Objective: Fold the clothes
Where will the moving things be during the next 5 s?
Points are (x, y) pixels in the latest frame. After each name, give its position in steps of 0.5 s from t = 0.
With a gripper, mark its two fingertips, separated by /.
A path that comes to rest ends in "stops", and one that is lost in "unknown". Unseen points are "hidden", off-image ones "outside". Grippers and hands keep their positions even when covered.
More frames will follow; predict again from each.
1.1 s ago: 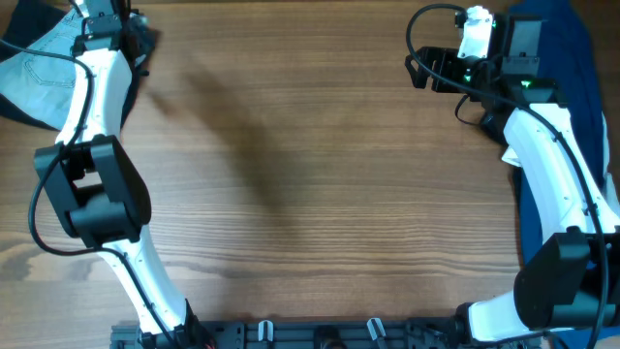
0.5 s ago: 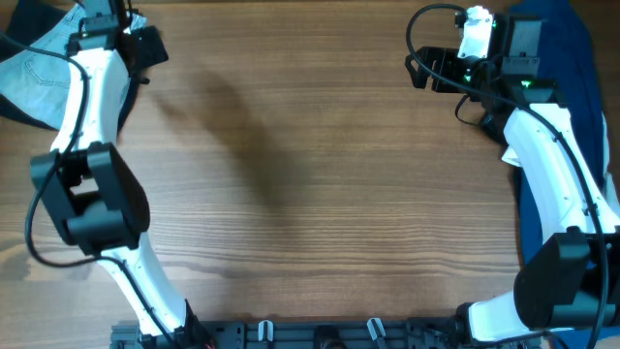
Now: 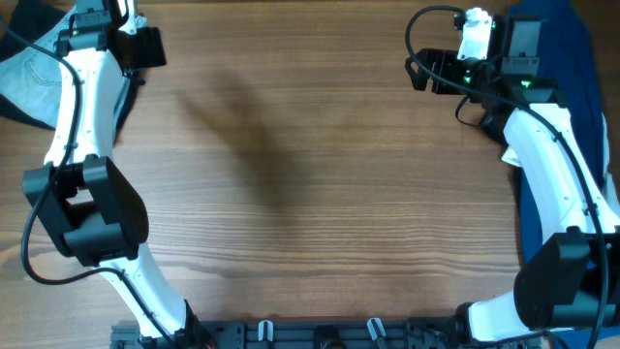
robot's left gripper: (124, 55)/(161, 50) (129, 75)/(176, 68) (161, 58)/(189, 54) (167, 58)/(195, 54) (158, 78)/(202, 70) (113, 95)/(176, 92) (100, 106)/(169, 107) (108, 90)/(178, 101) (161, 159)/(217, 171) (165, 170)/(220, 181) (175, 182)/(225, 190)
robot's right gripper: (408, 63)/(450, 65) (411, 63)/(454, 64) (411, 56)/(453, 59) (412, 55)/(451, 58) (417, 40)/(462, 40) (427, 31)/(476, 28) stops

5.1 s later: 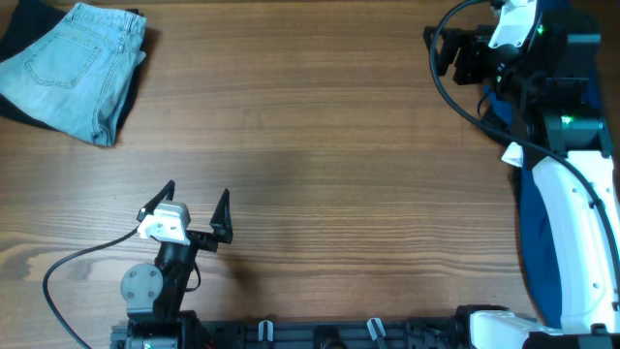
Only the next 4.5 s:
robot's right gripper: (426, 32)/(475, 29) (426, 32)/(475, 29) (440, 45)/(497, 42) (448, 147)/(508, 138) (429, 181)/(481, 173) stops

